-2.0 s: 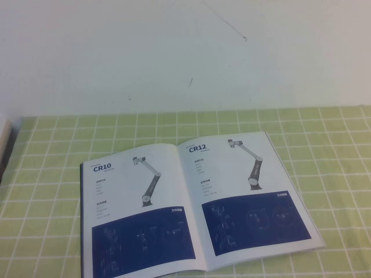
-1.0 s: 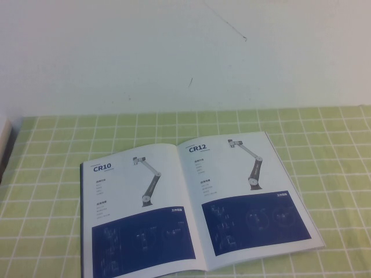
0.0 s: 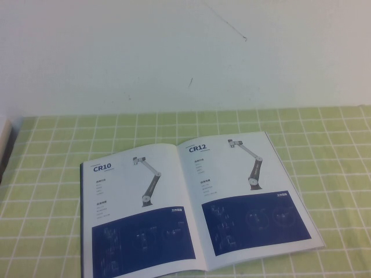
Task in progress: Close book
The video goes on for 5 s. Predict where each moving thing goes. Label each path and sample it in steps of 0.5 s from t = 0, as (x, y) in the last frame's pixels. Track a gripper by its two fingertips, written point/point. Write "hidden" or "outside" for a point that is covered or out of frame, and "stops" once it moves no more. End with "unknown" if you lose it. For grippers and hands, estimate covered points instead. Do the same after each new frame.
robot's left gripper: outside outside outside outside outside outside outside outside (58, 210)/(58, 210) (90, 226)/(90, 226) (88, 234)/(88, 234)
robot's right gripper: outside outside outside outside outside outside outside outside (293, 168)/(293, 168) (272, 213)/(272, 213) (272, 218)/(272, 218)

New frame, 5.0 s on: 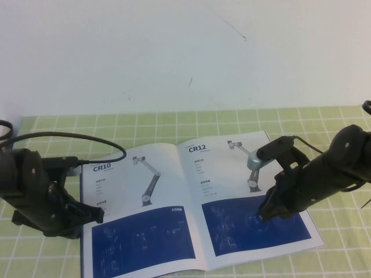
robot catalog book: (197, 206) (197, 206) (197, 202) (198, 203) (198, 204) (198, 204) (199, 204) (221, 200) (248, 194) (258, 194) (259, 193)
robot's left gripper: (88, 234)/(88, 234) (90, 236)/(90, 236) (158, 218)/(158, 218) (213, 184)/(213, 184) (142, 209)/(142, 209) (91, 210)/(91, 210) (95, 227)/(95, 227) (160, 225)/(160, 225) (210, 184)/(210, 184) (102, 160)/(102, 160) (27, 193)/(27, 193)
robot's right gripper: (272, 218)/(272, 218) (272, 218)/(272, 218) (268, 218)/(268, 218) (278, 200)/(278, 200) (300, 189)/(300, 189) (298, 233)/(298, 233) (298, 235)/(298, 235) (283, 231)/(283, 231) (323, 165)/(323, 165) outside outside

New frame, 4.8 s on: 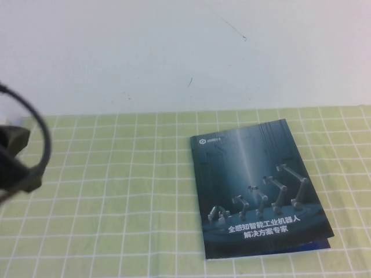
robot's left gripper: (44, 139)/(44, 139) (14, 237)/(14, 237) (6, 234)/(6, 234) outside outside outside outside stops

